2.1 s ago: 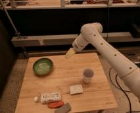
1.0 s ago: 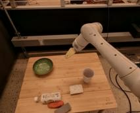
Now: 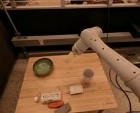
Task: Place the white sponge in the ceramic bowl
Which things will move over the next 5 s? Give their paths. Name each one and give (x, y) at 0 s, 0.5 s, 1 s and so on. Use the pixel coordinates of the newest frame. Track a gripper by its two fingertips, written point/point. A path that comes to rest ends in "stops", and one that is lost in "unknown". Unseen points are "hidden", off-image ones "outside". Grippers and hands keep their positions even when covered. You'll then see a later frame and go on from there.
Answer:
robot's right gripper: (76, 52)/(67, 62) (76, 57)/(67, 68) (77, 63)/(68, 75) (78, 69)/(70, 83) (78, 73)/(71, 87) (80, 75)/(73, 90) (80, 77)/(73, 91) (80, 78)/(74, 93) (82, 78)/(79, 94) (81, 79)/(77, 95) (79, 77)/(79, 94)

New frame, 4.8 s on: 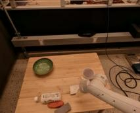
white sponge: (76, 89) (76, 89) (76, 89) (76, 89) (76, 89) (76, 89) (76, 88) (74, 87) (72, 85) (70, 84) (68, 82)
robot's right gripper: (81, 78)/(78, 94) (76, 77)/(79, 93) (76, 77)/(79, 92) (73, 78)/(76, 92) (73, 80)/(75, 92) (74, 82)/(75, 89) (74, 83)/(75, 87) stops

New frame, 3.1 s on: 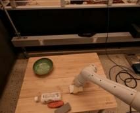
white sponge: (76, 88) (74, 87) (72, 85) (70, 84) (68, 82) (66, 80) (64, 79) (61, 77) (59, 76) (57, 74) (55, 72)
robot's right gripper: (74, 84)/(75, 87) (74, 84)/(75, 87) (74, 84)/(75, 87) (74, 84)/(75, 87) (74, 84)/(75, 86) (74, 84)/(75, 86) (74, 84)/(75, 86) (70, 81)/(71, 83) (63, 76)/(64, 79) (57, 74)/(57, 77) (54, 70)/(55, 73)

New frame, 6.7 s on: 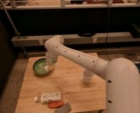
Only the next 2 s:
robot's right gripper: (50, 66)/(51, 68) (50, 66)/(51, 68) (48, 65)/(51, 70) (47, 66)/(49, 69) (48, 67)/(48, 68)

